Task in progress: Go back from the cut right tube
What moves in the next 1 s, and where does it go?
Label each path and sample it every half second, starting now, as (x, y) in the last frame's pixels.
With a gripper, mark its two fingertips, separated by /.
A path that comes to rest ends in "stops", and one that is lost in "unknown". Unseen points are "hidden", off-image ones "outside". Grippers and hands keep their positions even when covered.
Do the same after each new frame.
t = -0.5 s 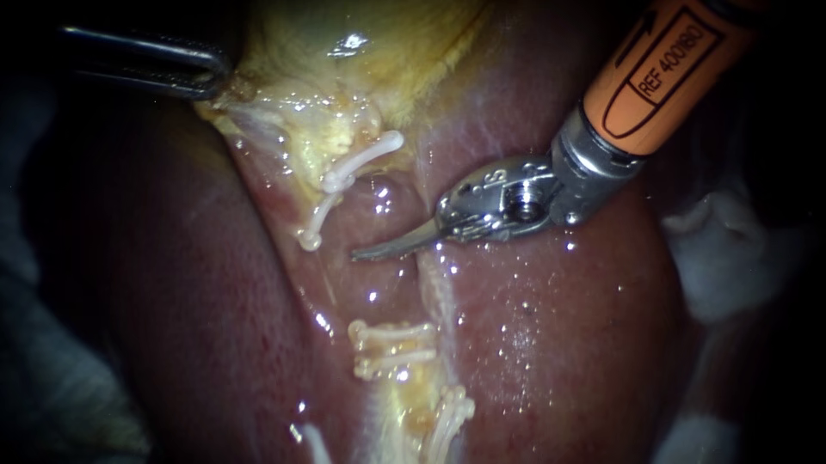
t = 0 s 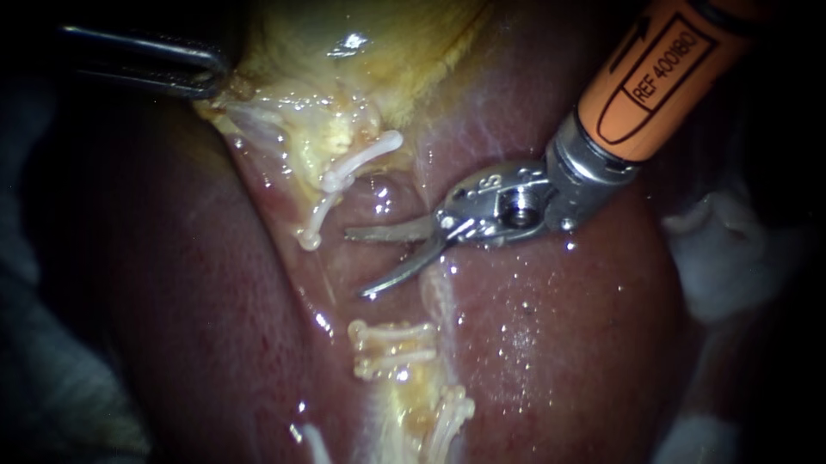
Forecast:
right gripper: (343, 233)/(360, 296) (422, 235)/(432, 304) (510, 217)/(516, 293)

